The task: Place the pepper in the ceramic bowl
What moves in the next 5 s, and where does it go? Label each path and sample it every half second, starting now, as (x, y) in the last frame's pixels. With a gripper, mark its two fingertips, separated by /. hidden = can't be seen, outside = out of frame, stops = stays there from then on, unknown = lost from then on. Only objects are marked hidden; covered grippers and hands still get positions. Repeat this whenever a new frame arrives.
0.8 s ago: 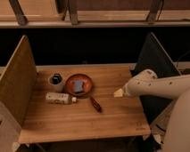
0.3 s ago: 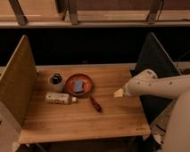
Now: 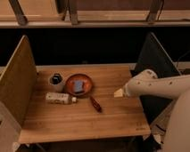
dark red pepper: (96, 104) (96, 104) (96, 104) (96, 104) (96, 104) (96, 104) (96, 104) (99, 100) (105, 91) (107, 81) (100, 80)
robot's right gripper: (115, 96)/(134, 94) (115, 96)/(134, 94) (115, 96)/(134, 94) (114, 98)/(132, 96) (103, 104)/(120, 100) (92, 107)/(108, 99) (90, 110)/(100, 104) (96, 102)/(98, 101) (111, 92)/(112, 92) (107, 80)/(108, 80) (92, 81)/(93, 80)

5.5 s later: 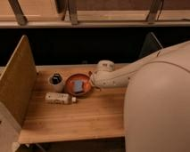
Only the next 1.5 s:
dark red pepper: (94, 81) (97, 77) (91, 77) (86, 77)
robot's right gripper: (93, 81)/(94, 80) (98, 77)/(99, 76) (91, 77)/(92, 76) (84, 77)/(85, 76)

